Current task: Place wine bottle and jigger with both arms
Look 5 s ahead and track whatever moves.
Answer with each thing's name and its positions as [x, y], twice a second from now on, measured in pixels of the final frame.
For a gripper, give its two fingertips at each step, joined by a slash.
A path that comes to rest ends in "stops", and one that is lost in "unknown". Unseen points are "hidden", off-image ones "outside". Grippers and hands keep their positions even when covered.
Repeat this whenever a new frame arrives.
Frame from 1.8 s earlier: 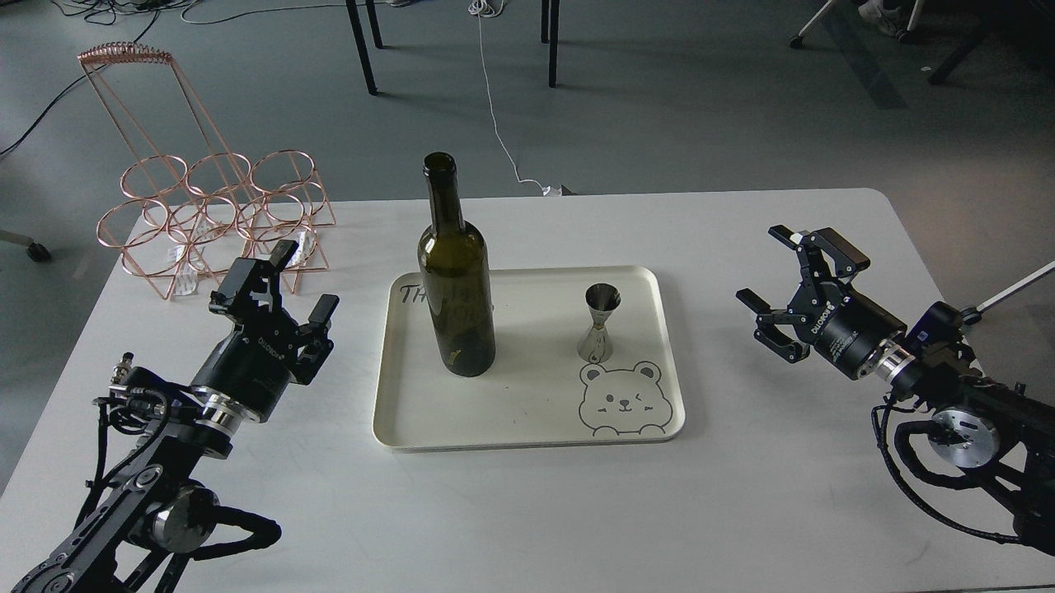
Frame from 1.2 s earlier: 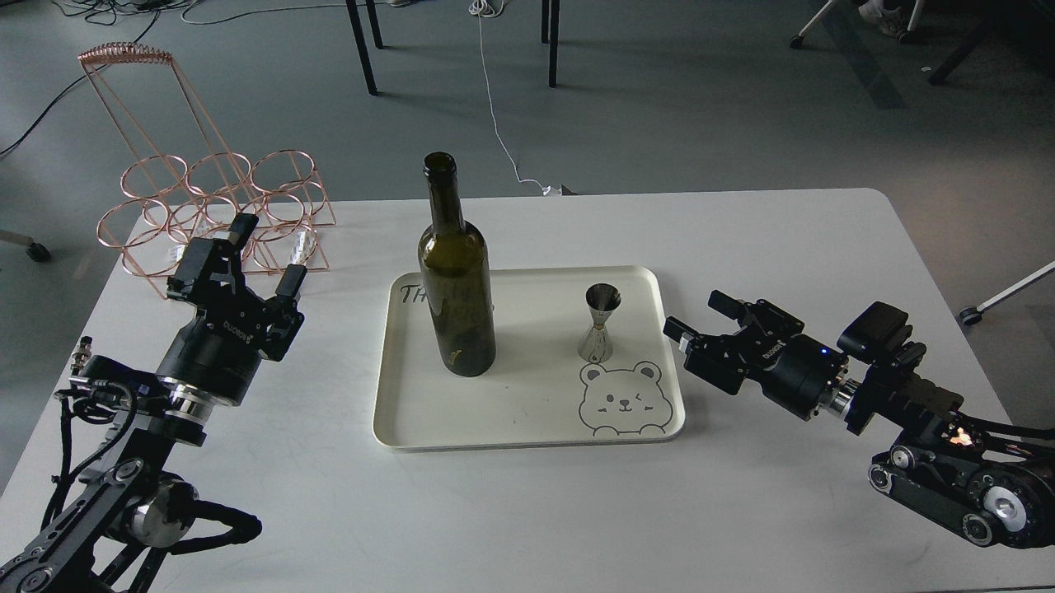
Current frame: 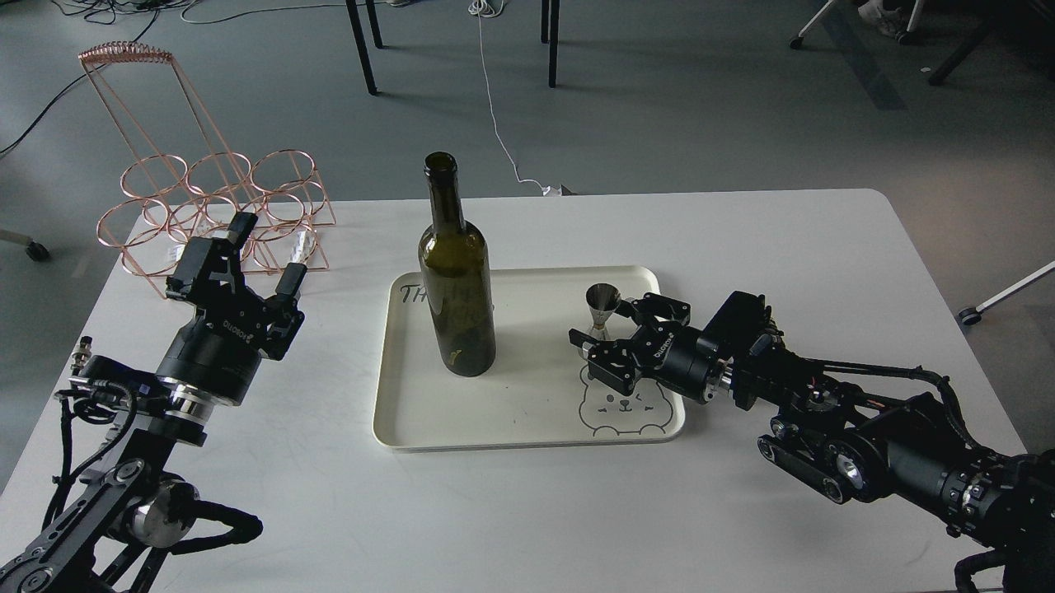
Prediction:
steel jigger: [598, 323] [598, 323] [638, 260] [758, 261] [812, 279] [800, 283] [791, 286] stops
robot's left gripper: [249, 212]/[300, 258] [247, 210]/[299, 256] [246, 207]/[299, 254] [249, 204]/[301, 251] [250, 203]/[303, 250] [250, 202]/[303, 249] [249, 201]/[302, 248] [249, 198]/[303, 245] [248, 194]/[301, 242] [216, 161]/[273, 210] [275, 153]/[281, 181]
robot's right gripper: [576, 332]/[605, 304] [583, 318]/[592, 309] [610, 249]/[620, 242] [764, 238]/[775, 234] [796, 267]/[807, 265] [779, 273]/[792, 270] [771, 276]/[804, 269] [789, 281]/[843, 268] [823, 310]/[873, 298] [775, 151]/[779, 197] [740, 176]/[713, 238]

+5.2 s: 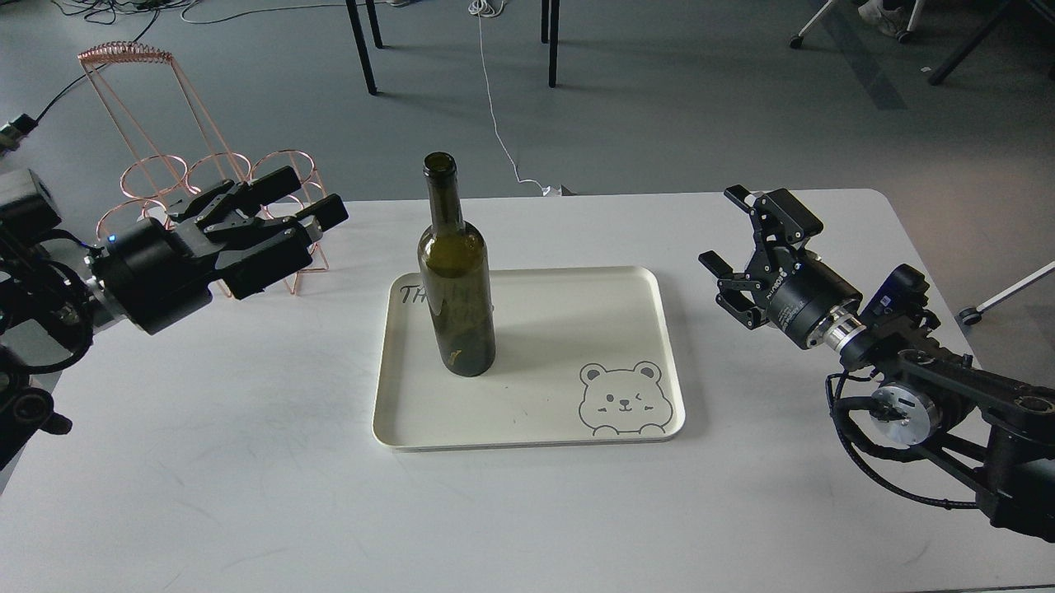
dark green wine bottle: [457, 277] [457, 277] [457, 277] [457, 277] [461, 278] [407, 211] [300, 88] [266, 100] [233, 113] [230, 125] [239, 142]
robot's left gripper: [338, 190]/[299, 169] [419, 216]/[372, 168] [472, 213]/[428, 170] [487, 201]/[455, 171] [488, 186]/[475, 173] [491, 126]/[484, 119] outside outside outside outside outside

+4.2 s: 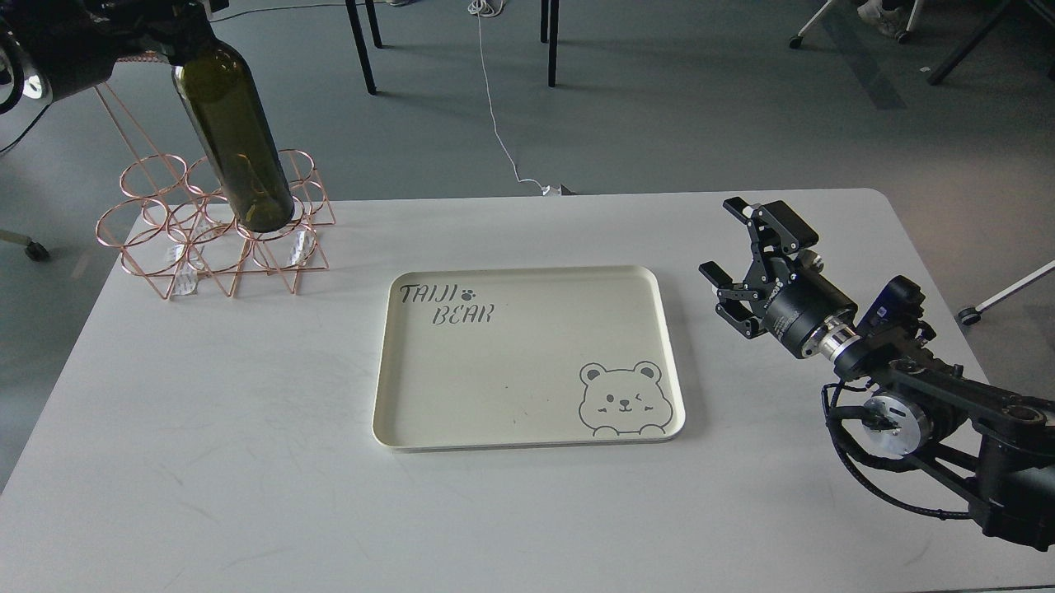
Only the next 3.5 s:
dark green wine bottle: [226, 117] [234, 133] [243, 149] [252, 168] [259, 183] stops
robot's left gripper: outside outside [225, 6]/[212, 2] [239, 53]/[224, 50] [257, 78]/[222, 70] [266, 62]/[206, 49] outside [362, 6]/[398, 71]

